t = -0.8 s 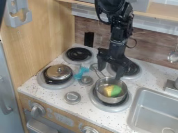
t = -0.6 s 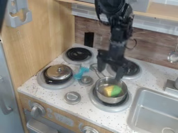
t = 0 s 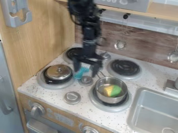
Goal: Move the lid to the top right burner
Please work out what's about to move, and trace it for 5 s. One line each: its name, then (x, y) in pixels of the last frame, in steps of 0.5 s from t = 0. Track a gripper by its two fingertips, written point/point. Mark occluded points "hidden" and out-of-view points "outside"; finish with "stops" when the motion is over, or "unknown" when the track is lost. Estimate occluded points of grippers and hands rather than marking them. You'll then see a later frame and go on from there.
round silver lid: (59, 72) (59, 72) (59, 72) (59, 72) (59, 72) (60, 69) (86, 62) (111, 62) (124, 66) (126, 66) (127, 67)
black robot gripper: (76, 72)/(93, 77) (50, 62)/(68, 64) (49, 64)/(66, 66) (53, 73)/(66, 72) (56, 70)/(62, 70) (58, 68)/(63, 68) (85, 61)/(90, 62) (109, 62)/(114, 64) (121, 65)/(126, 67) (123, 65)/(128, 67) (124, 66)/(128, 68)

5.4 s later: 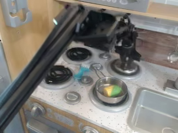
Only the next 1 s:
black robot gripper: (123, 66)/(128, 67) (114, 63)/(130, 69) (104, 60)/(122, 64)

